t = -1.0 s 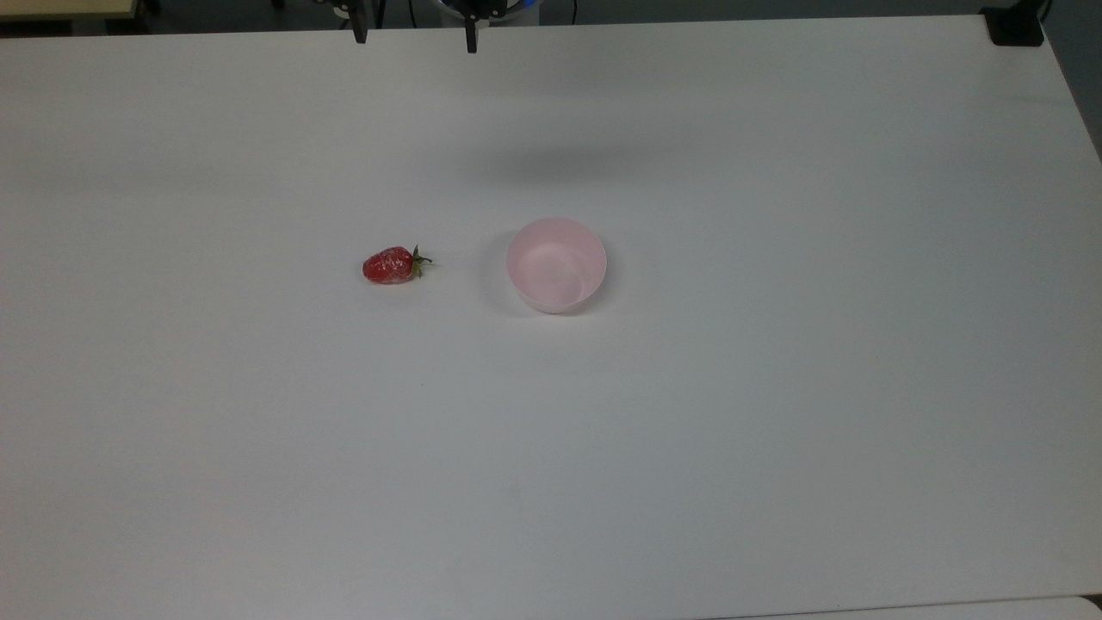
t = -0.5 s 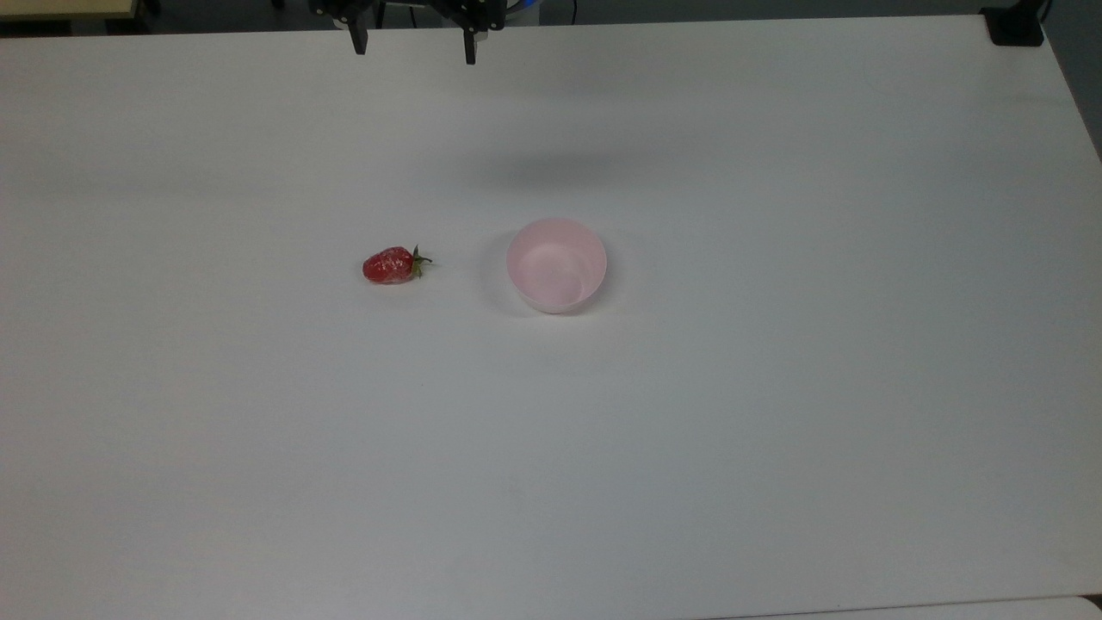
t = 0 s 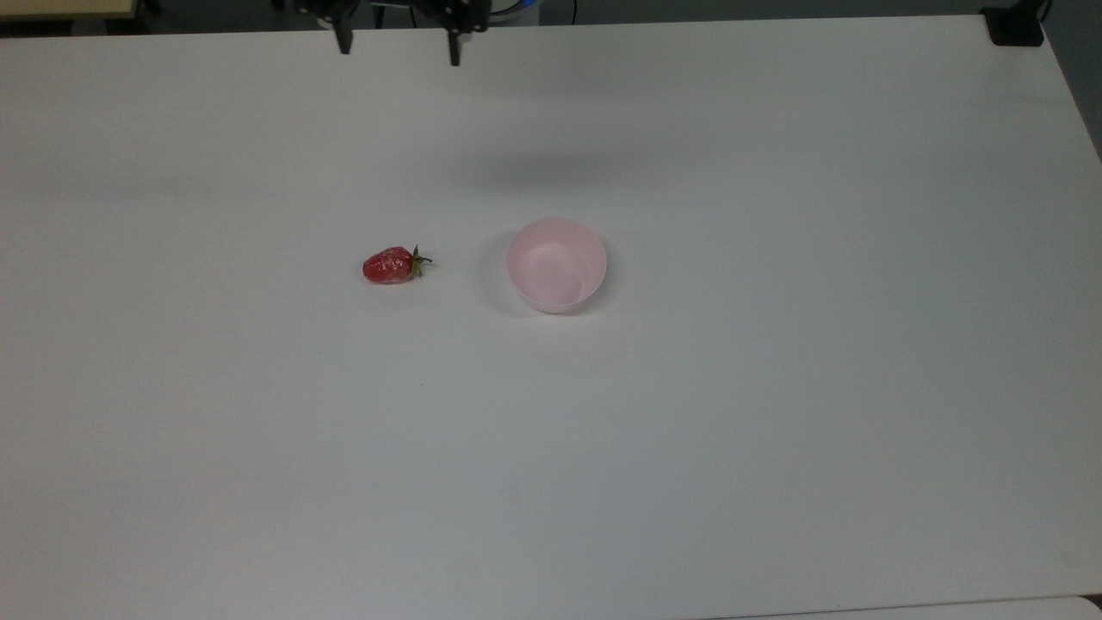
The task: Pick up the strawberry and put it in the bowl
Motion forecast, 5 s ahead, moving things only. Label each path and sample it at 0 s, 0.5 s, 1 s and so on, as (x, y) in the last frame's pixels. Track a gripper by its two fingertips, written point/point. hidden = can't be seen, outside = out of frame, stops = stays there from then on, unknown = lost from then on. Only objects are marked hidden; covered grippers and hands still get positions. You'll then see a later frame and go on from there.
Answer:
gripper: (351, 50)/(450, 58) (305, 60)/(402, 72) (307, 88)/(401, 100) (306, 96)/(401, 108) (307, 97)/(402, 108) (289, 128)/(380, 143) (264, 174)/(337, 206) (320, 200)/(375, 244) (357, 240)/(400, 278) (379, 261)/(414, 291) (385, 268)/(409, 287)

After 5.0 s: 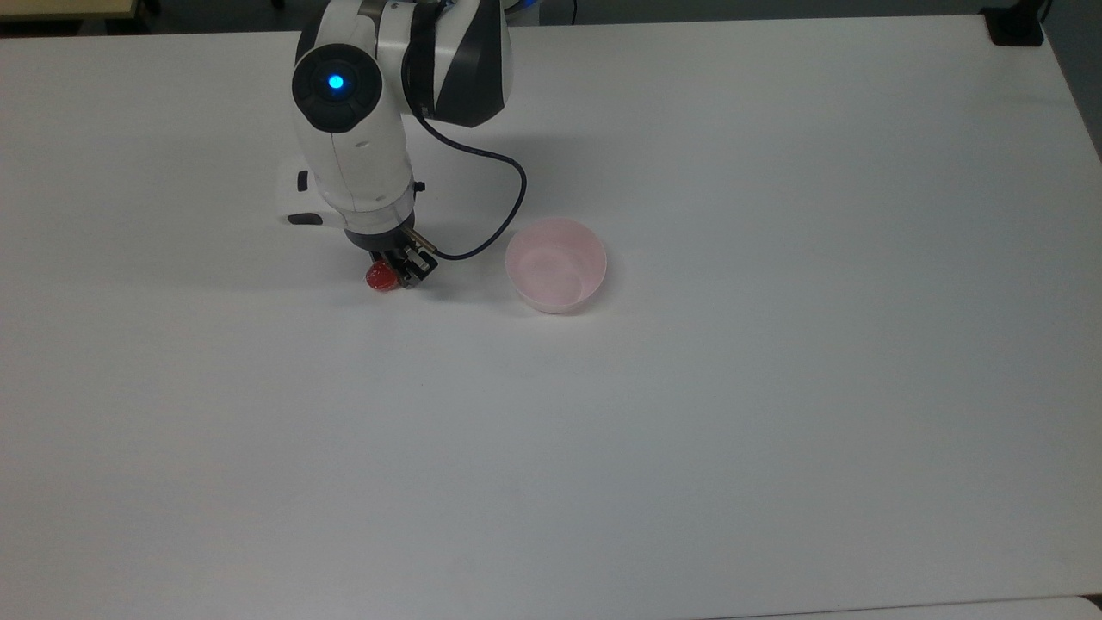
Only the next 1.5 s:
red strawberry: (389, 272) (411, 275) (516, 266) (553, 258)
gripper: (385, 268)/(409, 287) (403, 270)/(431, 289) (527, 259)/(561, 272) (539, 251)/(584, 266)

